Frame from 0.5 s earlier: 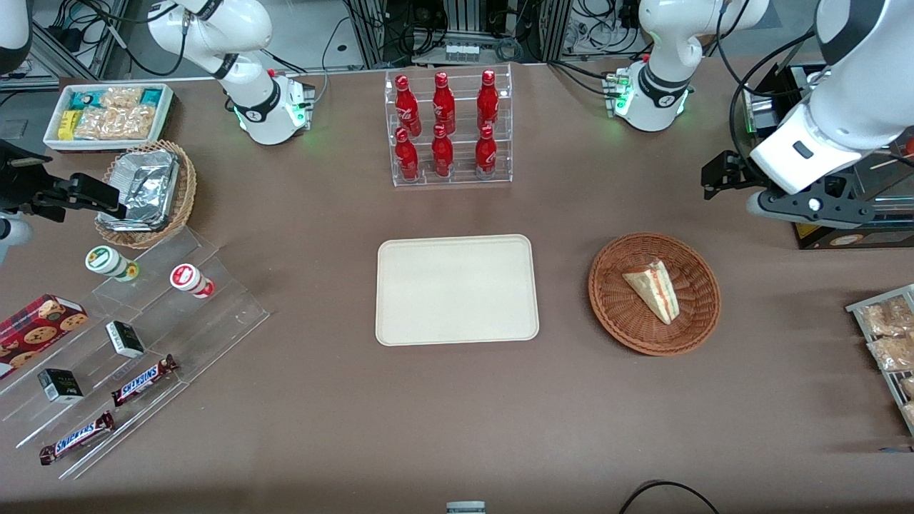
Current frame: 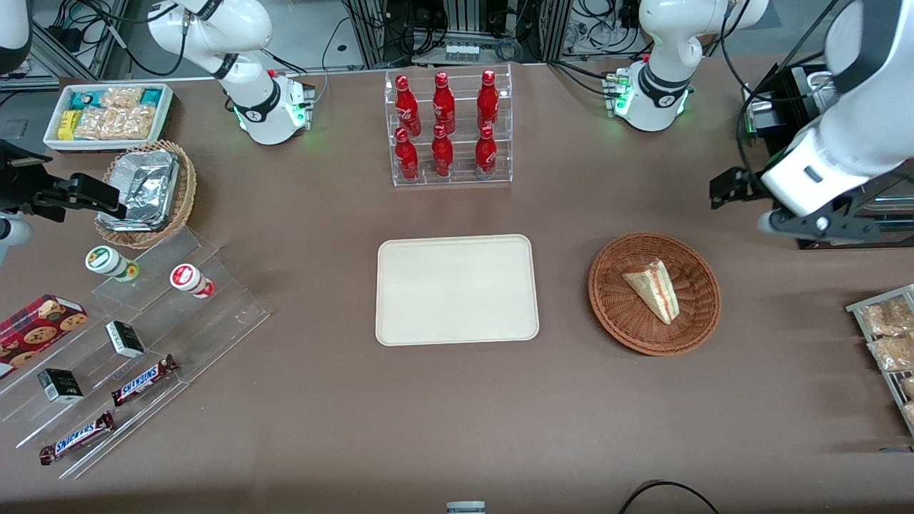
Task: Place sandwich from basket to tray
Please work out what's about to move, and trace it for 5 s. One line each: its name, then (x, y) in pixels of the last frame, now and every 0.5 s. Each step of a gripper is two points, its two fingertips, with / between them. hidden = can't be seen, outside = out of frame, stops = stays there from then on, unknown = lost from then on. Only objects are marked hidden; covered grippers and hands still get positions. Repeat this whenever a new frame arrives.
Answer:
triangular sandwich: (654, 290) (654, 290) (654, 290) (654, 290) (654, 290) (654, 290) (616, 292) (570, 294) (524, 297) (471, 292) (455, 289)
gripper: (715, 203)/(771, 209) (678, 243)/(726, 247) (661, 265)/(700, 254) (656, 280)/(682, 256) (646, 287)/(670, 262) (644, 286)/(660, 269) (660, 273)/(668, 266) (601, 269)/(607, 267) (518, 273)/(525, 272) (463, 270)/(469, 269) (450, 268)/(456, 267)

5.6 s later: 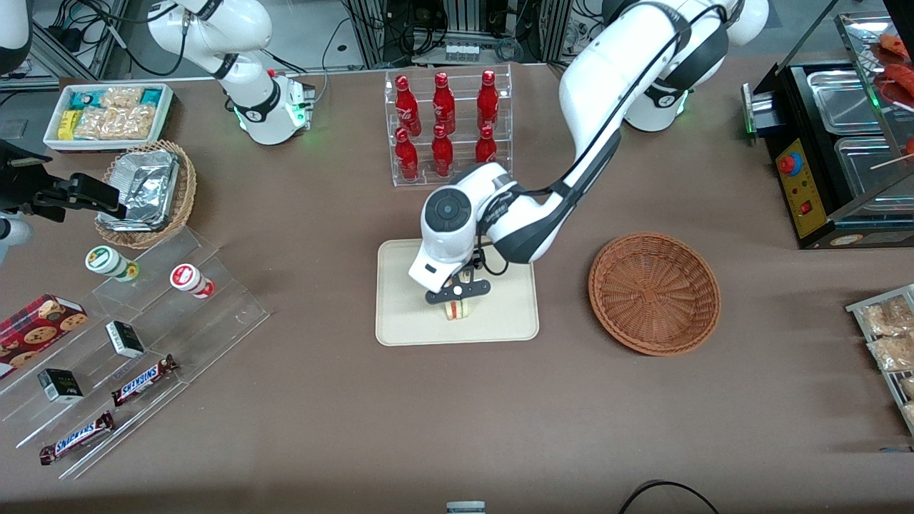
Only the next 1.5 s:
gripper: (437, 278)/(465, 272) (467, 281)/(510, 267) (537, 295)/(583, 284) (584, 283)/(634, 276)

